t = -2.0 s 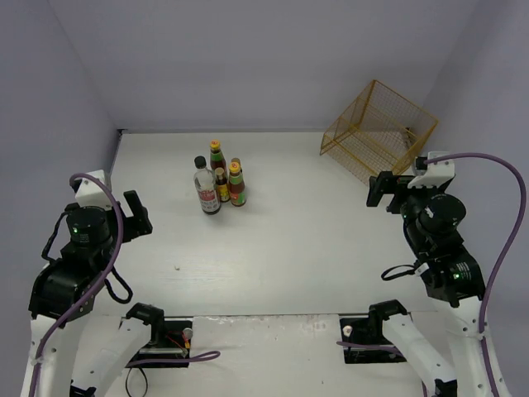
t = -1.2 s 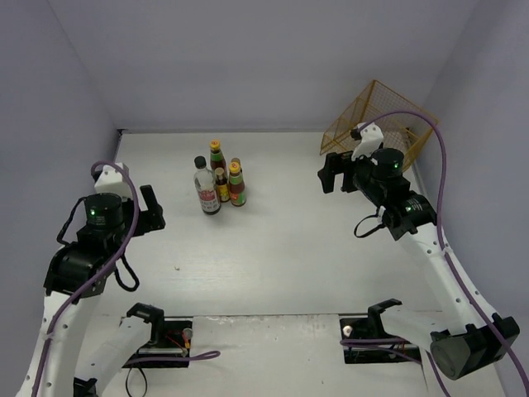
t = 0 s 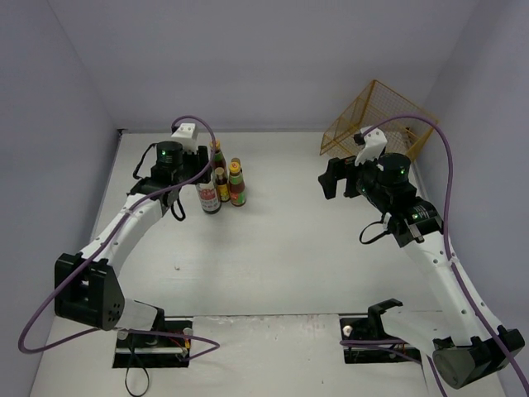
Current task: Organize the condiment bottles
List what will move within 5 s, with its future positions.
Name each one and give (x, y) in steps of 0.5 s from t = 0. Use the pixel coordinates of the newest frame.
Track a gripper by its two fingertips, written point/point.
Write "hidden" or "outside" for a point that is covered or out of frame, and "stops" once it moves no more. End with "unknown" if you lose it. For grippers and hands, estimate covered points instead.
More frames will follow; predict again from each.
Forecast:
tall clear bottle with black cap: (207, 187) (206, 187) (215, 207) (267, 203) (283, 190) (283, 189) (283, 189) (283, 189) (283, 189) (285, 186) (293, 172)
left gripper: (203, 148)/(180, 152) (203, 148)/(192, 150) (215, 166)/(203, 164) (279, 168)/(268, 163) (299, 158)/(282, 153) (290, 157)/(265, 152) (264, 157)/(234, 154) (192, 182)/(145, 183) (177, 200)/(129, 204) (173, 200)/(125, 206) (172, 202)/(123, 207)
right gripper: (329, 198)/(349, 197) (330, 201)/(350, 200) (333, 203)/(353, 203) (338, 209)/(357, 209) (342, 214)/(362, 214) (337, 211)/(357, 211) (326, 203)/(345, 202) (294, 197)/(312, 193) (282, 191)/(298, 188) (283, 184)/(292, 182) (289, 168)/(298, 167)

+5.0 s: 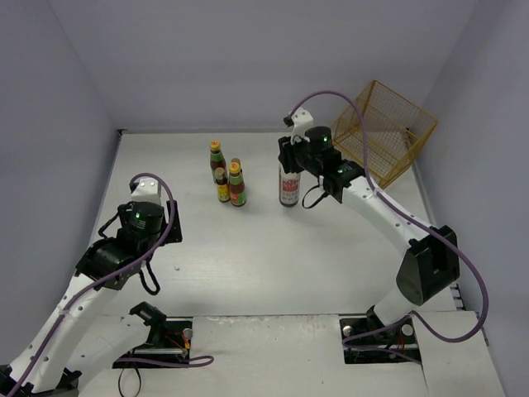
tall clear bottle with black cap: (289, 176) (353, 97) (395, 85) (405, 90) (401, 96) (393, 117) (391, 124) stops
left gripper: (172, 202)/(123, 207) (174, 198)/(125, 203) (175, 192)/(126, 197) (178, 192)/(129, 196) (184, 190)/(135, 194) (192, 189)/(144, 192) (193, 192)/(146, 194) (186, 194)/(138, 198) (175, 199)/(127, 204) (171, 203)/(122, 209) (167, 207)/(118, 213)
right gripper: (286, 172)/(295, 171) (349, 98)/(358, 101) (389, 79)/(399, 82) (401, 81)/(411, 85) (398, 85)/(408, 89) (391, 102)/(401, 106) (381, 111)/(397, 117) (360, 121)/(377, 125) (313, 151)/(331, 149) (258, 195)/(275, 188) (240, 199)/(254, 192)

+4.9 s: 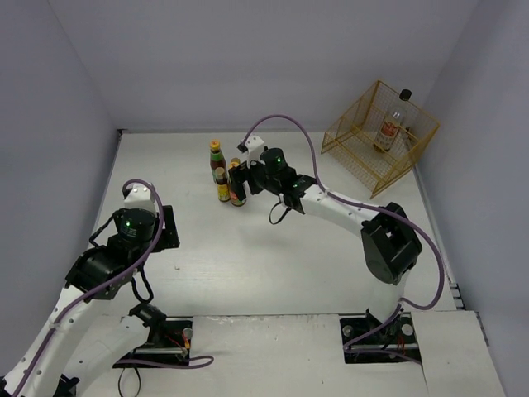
red sauce bottle with yellow cap: (236, 185) (236, 185) (237, 185) (266, 171) (332, 120) (368, 98) (372, 109) (365, 132) stops
left gripper: (167, 207)/(118, 213) (165, 207)/(116, 215) (164, 208)/(115, 215) (164, 208)/(115, 215) (169, 204)/(120, 211) (177, 199)/(130, 205) (183, 195)/(137, 200) (185, 194)/(139, 199) (185, 196)/(140, 201) (179, 199)/(132, 205) (172, 205)/(123, 211)
right gripper: (241, 199)/(255, 193) (236, 196)/(250, 190) (237, 192)/(248, 189) (265, 178)/(274, 176) (327, 129)/(337, 130) (360, 107)/(370, 110) (364, 116)/(374, 118) (358, 134)/(368, 136) (356, 126)/(372, 129) (305, 128)/(324, 126) (250, 154)/(268, 148)

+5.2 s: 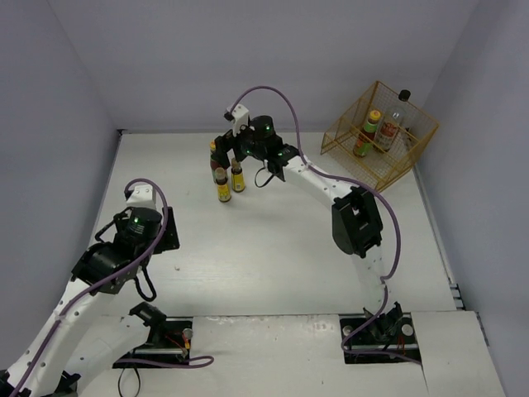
red sauce bottle with yellow cap: (217, 163) (217, 163) (217, 163) (217, 163) (219, 151) (277, 129) (360, 108) (394, 114) (395, 130) (391, 143) (387, 151)
left gripper: (168, 208)/(119, 215) (161, 209)/(112, 218) (160, 209)/(110, 218) (158, 210)/(108, 220) (155, 211)/(105, 221) (159, 207)/(110, 217) (167, 199)/(118, 207) (177, 193)/(129, 199) (182, 191)/(135, 197) stops
right gripper: (224, 169)/(241, 161) (217, 168)/(232, 161) (216, 162)/(227, 158) (217, 161)/(226, 158) (219, 152)/(228, 149) (275, 132)/(285, 132) (354, 112)/(364, 115) (387, 115)/(397, 119) (388, 127)/(398, 131) (385, 139)/(395, 143) (376, 141)/(390, 145)

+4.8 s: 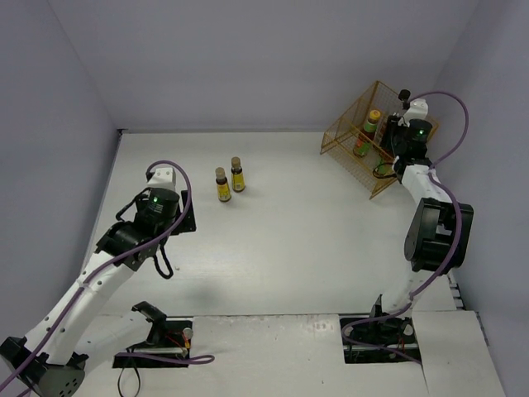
small dark bottle with yellow label: (237, 175) (237, 175) (237, 175) (237, 175) (237, 175) (265, 151) (321, 123) (346, 125) (350, 144) stops
left gripper: (185, 191)/(139, 197) (182, 193)/(135, 199) (180, 196)/(132, 203) (171, 204)/(123, 211) (164, 208)/(115, 216) (166, 205)/(118, 213) (178, 196)/(132, 203) (187, 191)/(142, 196) (191, 189)/(145, 194) (191, 189)/(145, 194) (182, 194)/(134, 199)
right gripper: (381, 146)/(393, 151) (370, 135)/(386, 139) (289, 154)/(306, 150) (243, 181)/(256, 176) (237, 179)/(245, 176) (265, 156)/(272, 155) (318, 128)/(326, 129) (341, 130)/(348, 131) (343, 146)/(351, 148) (337, 145)/(354, 147) (276, 164)/(293, 159)

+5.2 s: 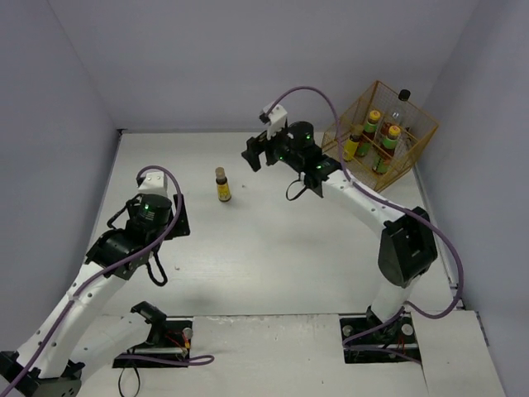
small dark bottle with yellow label: (222, 185) (222, 185) (223, 185) (276, 166) (357, 135) (374, 149) (368, 161) stops
left gripper: (179, 195)/(131, 201) (167, 203)/(118, 211) (160, 206)/(112, 216) (166, 202)/(117, 212) (177, 195)/(130, 203) (182, 192)/(136, 199) (182, 192)/(136, 199) (180, 193)/(133, 200) (171, 196)/(123, 205) (160, 200)/(112, 208) (166, 201)/(117, 209)
right gripper: (255, 170)/(271, 164) (224, 194)/(239, 187) (223, 191)/(231, 187) (275, 173)/(283, 172) (353, 143)/(360, 145) (369, 153)/(376, 155) (363, 160)/(373, 164) (365, 149)/(382, 153) (378, 172)/(399, 179) (386, 219)/(406, 228) (388, 222)/(408, 233)

